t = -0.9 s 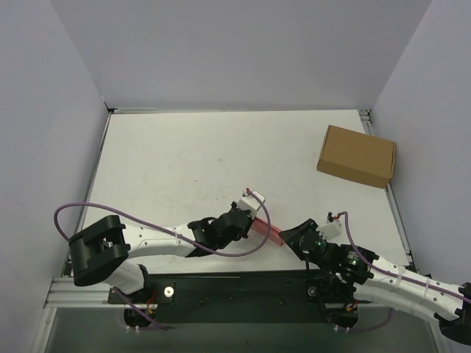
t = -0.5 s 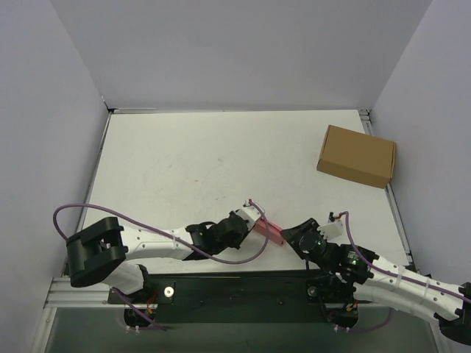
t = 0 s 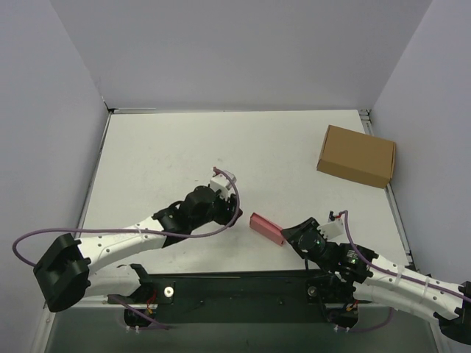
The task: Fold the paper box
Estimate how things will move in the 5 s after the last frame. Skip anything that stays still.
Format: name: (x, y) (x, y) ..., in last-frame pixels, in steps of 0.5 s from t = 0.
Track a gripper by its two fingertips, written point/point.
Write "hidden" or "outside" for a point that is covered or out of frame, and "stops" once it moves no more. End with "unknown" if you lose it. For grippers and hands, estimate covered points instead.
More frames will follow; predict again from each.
robot's left gripper: (230, 205)/(242, 212) (243, 210)/(254, 213) (252, 206)/(260, 206) (254, 208)/(259, 209) (250, 211)/(256, 212) (252, 213)/(257, 216) (254, 212)/(258, 215) (254, 213)/(258, 216) stops

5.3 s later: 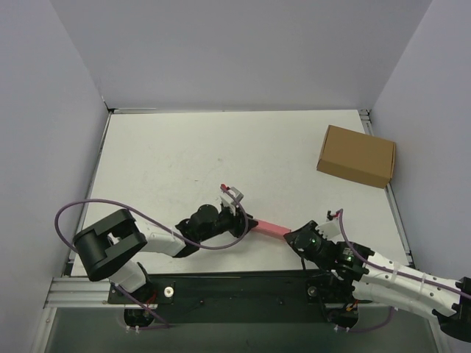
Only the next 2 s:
pink paper box: (271, 230) (268, 225) (271, 224) (280, 210) (292, 187)
robot's left gripper: (252, 219)/(257, 223) (232, 237)/(244, 247) (210, 211)/(225, 216) (200, 205)/(215, 210) (190, 198)/(206, 202)
robot's right gripper: (286, 236)/(289, 239) (278, 239)/(294, 245) (251, 239)/(269, 242) (244, 237)/(262, 239) (277, 199)/(292, 206)

